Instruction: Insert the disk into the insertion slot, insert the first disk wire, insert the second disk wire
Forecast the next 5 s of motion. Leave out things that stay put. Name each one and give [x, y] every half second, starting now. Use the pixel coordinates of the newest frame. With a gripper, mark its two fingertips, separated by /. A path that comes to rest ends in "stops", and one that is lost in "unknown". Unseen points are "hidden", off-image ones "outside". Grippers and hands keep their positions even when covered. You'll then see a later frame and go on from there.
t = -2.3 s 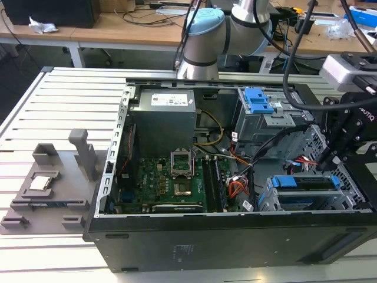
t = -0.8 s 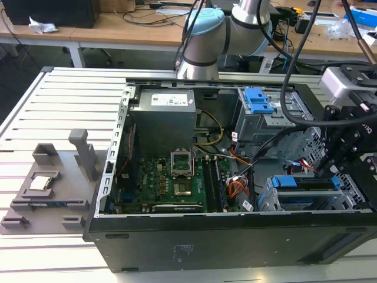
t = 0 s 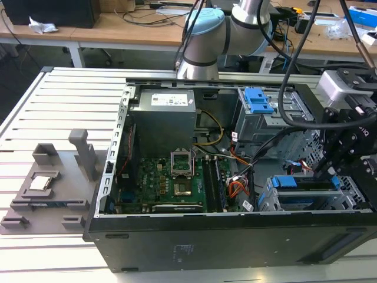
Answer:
gripper: [324, 169]/[326, 173] [323, 170]/[325, 173] [320, 171]/[322, 175] [319, 173]/[321, 177] [318, 173]/[321, 177] [317, 171]/[321, 179] [320, 168]/[324, 175] [325, 161]/[329, 169] [327, 157]/[332, 164] [330, 157]/[331, 157] [331, 156]/[331, 156]

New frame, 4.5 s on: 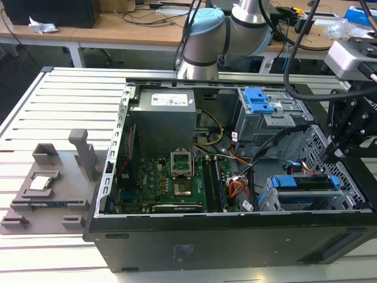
gripper: [330, 157]/[331, 157] [331, 156]/[331, 156] [333, 154]/[333, 154] [333, 153]/[333, 154] [333, 153]/[333, 154] [331, 151]/[334, 156] [329, 148]/[336, 158] [324, 147]/[331, 157] [319, 147]/[325, 157] [314, 147]/[320, 157] [310, 142]/[316, 152]

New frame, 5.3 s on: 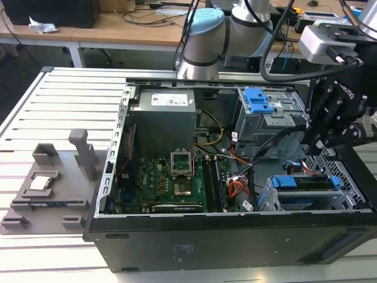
gripper: [309, 141]/[314, 150] [307, 142]/[312, 151] [304, 145]/[309, 155] [301, 150]/[306, 159] [301, 153]/[307, 163] [297, 157]/[304, 167] [295, 162]/[301, 171] [294, 165]/[301, 174] [295, 166]/[300, 173] stops

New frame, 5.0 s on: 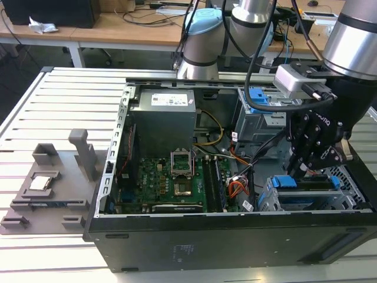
red and orange power cable with black connector: [308, 170] [307, 171] [305, 171] [301, 170] [297, 170] stops
gripper: [296, 168]/[300, 172] [299, 168]/[303, 173] [299, 169]/[302, 174] [302, 170]/[306, 174] [304, 170]/[308, 174] [305, 169]/[308, 174] [306, 167]/[309, 172] [305, 168]/[308, 172] [305, 170]/[309, 175] stops

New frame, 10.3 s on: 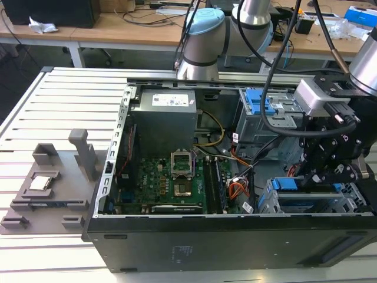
gripper: [306, 172]/[312, 181] [306, 172]/[312, 181] [307, 171]/[312, 180] [307, 172]/[309, 175] [307, 172]/[309, 175] [308, 173]/[309, 175] [308, 172]/[309, 175] [307, 172]/[309, 174] [309, 170]/[310, 173] stops

